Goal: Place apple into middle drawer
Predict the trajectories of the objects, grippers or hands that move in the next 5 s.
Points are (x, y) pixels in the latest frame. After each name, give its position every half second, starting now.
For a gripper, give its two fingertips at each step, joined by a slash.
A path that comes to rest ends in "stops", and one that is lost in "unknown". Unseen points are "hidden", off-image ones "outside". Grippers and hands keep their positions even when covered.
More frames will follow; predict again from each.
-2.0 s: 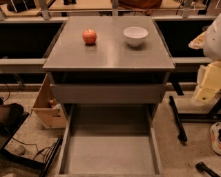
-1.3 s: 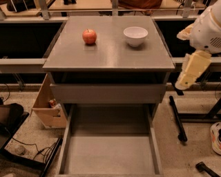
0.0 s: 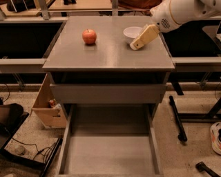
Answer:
yellow-fingered robot gripper: (133, 47)/(151, 11) (118, 44)/(135, 13) (101, 45)/(115, 17) (93, 44)/(107, 19) (84, 44)/(98, 21) (81, 44)/(95, 23) (78, 44)/(93, 24) (79, 43)/(89, 28) (79, 41)/(85, 32) (80, 40)/(85, 32) (81, 38)/(86, 29)

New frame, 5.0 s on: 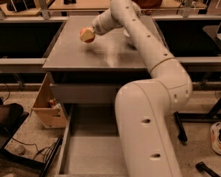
red apple: (88, 35) (96, 18) (109, 0) (106, 33) (103, 65) (101, 88) (101, 93) (114, 101) (125, 104) (134, 106) (138, 107)
yellow-fingered robot gripper: (81, 38)/(86, 29) (88, 21)/(95, 13) (99, 1)/(107, 0) (95, 34)/(104, 30) (91, 68)/(100, 59) (88, 91)/(98, 81) (89, 96)/(99, 86) (103, 103)/(112, 93) (114, 108)/(124, 97) (124, 110)/(134, 99) (128, 111)/(138, 100)

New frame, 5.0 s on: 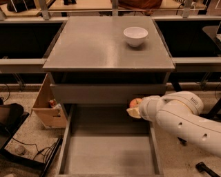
red apple: (138, 107) (134, 115) (131, 123) (129, 131) (128, 134) (128, 134) (128, 134) (128, 136) (128, 139) (129, 141) (129, 141)
yellow-fingered robot gripper: (128, 111)/(138, 100) (125, 119)/(135, 108) (123, 127)/(133, 116) (122, 135)/(131, 125) (121, 138)/(131, 127) (121, 139)/(131, 128) (121, 139)/(131, 128) (120, 141)/(133, 127) (119, 146)/(136, 125) (121, 151)/(143, 124) (130, 158)/(155, 125)

